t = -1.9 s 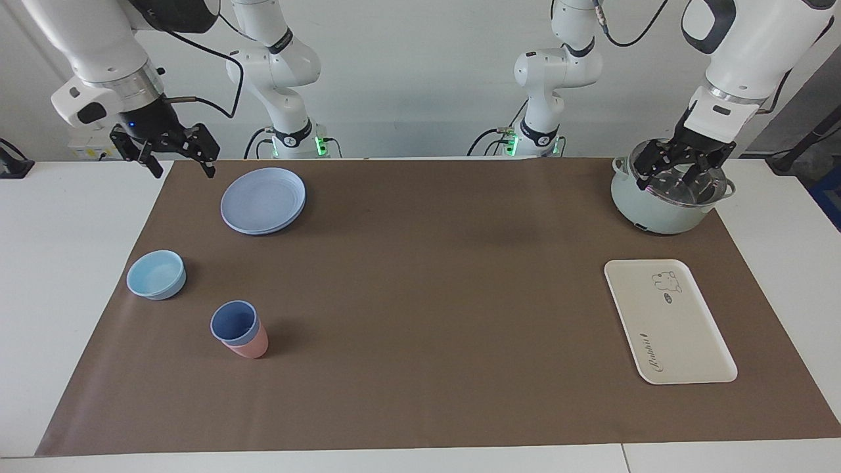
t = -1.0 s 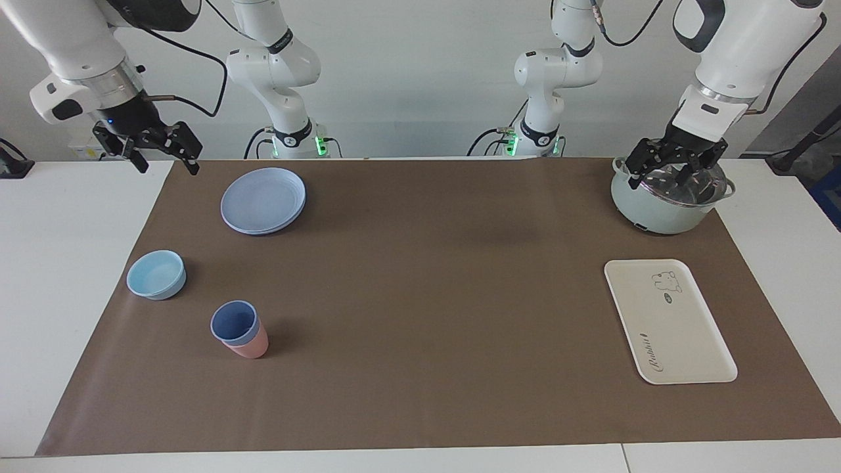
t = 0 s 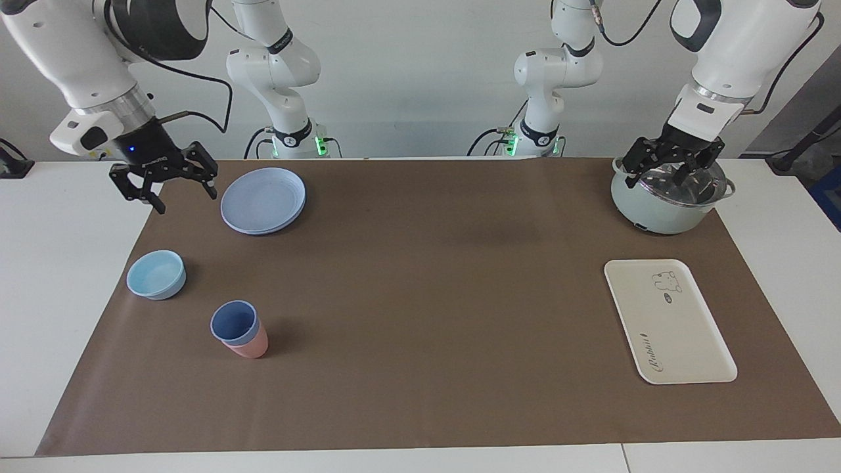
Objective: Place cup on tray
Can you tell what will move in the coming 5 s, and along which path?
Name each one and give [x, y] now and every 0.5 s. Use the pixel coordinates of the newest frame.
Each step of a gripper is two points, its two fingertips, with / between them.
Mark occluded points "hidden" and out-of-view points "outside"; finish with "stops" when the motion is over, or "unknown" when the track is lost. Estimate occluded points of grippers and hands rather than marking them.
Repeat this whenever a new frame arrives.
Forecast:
blue cup: [238, 327] [238, 327] [238, 327] [238, 327] [238, 327] [238, 327] [238, 328] [239, 328] [243, 331] [244, 332] [255, 326]
robot's left gripper: [632, 184]/[676, 182] [633, 184]/[677, 182] [633, 185]/[677, 182] [634, 185]/[678, 182] [634, 185]/[678, 182] [634, 185]/[678, 182] [634, 185]/[678, 182] [633, 188]/[676, 185] [631, 190]/[674, 187] [610, 197]/[649, 198] [597, 204]/[634, 205]
robot's right gripper: [164, 213]/[212, 199] [162, 282]/[204, 255] [180, 312]/[215, 280] [201, 335]/[232, 302] [214, 343]/[244, 309] [221, 345]/[251, 310] [226, 350]/[257, 317] [230, 352]/[260, 318] [236, 352]/[262, 323] [240, 354]/[266, 325] [241, 350]/[271, 320]

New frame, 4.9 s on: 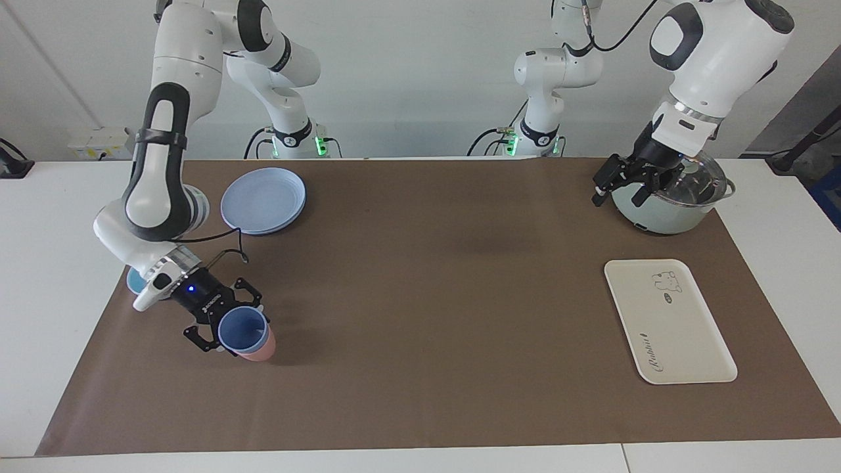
blue cup: [246, 332] [288, 306] [345, 283] [378, 269] [385, 265] [386, 265] [388, 263] [411, 264] [528, 288] [659, 306] [692, 301]
pink cup: [251, 339] [286, 309] [334, 288] [363, 275] [369, 272] [369, 272] [371, 273] [372, 273] [368, 273] [334, 291] [290, 303]
robot's left gripper: [598, 203]/[635, 203] [563, 232]/[595, 231] [502, 288]/[526, 286] [439, 293]/[460, 293] [409, 272]/[433, 274] [396, 256]/[416, 259] [408, 260]/[410, 260] [419, 257]/[421, 257] [546, 278]/[548, 278] [692, 297]/[694, 297] [715, 291]/[717, 291]
robot's right gripper: [239, 354]/[268, 324] [271, 327]/[302, 298] [321, 304]/[352, 278] [359, 284]/[386, 261] [361, 283]/[388, 260] [360, 283]/[388, 260] [362, 283]/[389, 260] [362, 283]/[389, 260] [357, 285]/[385, 262] [318, 304]/[353, 282] [266, 321]/[299, 293]

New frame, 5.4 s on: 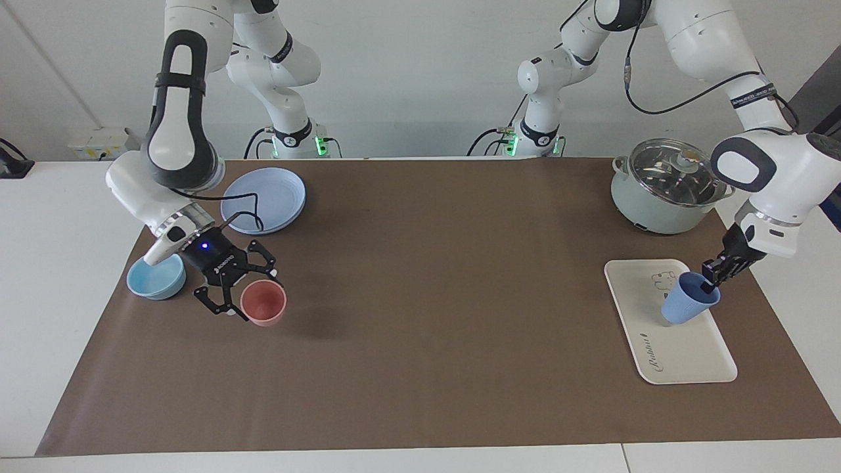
pink cup: [264, 304] [252, 311] [250, 314] [244, 314] stops
robot's left gripper: [708, 290]/[709, 290] [702, 292]/[717, 287] [683, 282]/[721, 278] [615, 260]/[659, 257] [623, 205]/[669, 201] [618, 189]/[663, 186] [626, 193]/[670, 189] stops
robot's right gripper: [251, 319]/[281, 291] [242, 326]/[268, 297] [241, 330]/[266, 301] [235, 329]/[260, 301] [231, 331]/[260, 298] [229, 330]/[259, 297] [215, 313]/[248, 278] [209, 294]/[251, 264] [182, 254]/[231, 243] [159, 184]/[205, 182] [156, 181]/[203, 180]

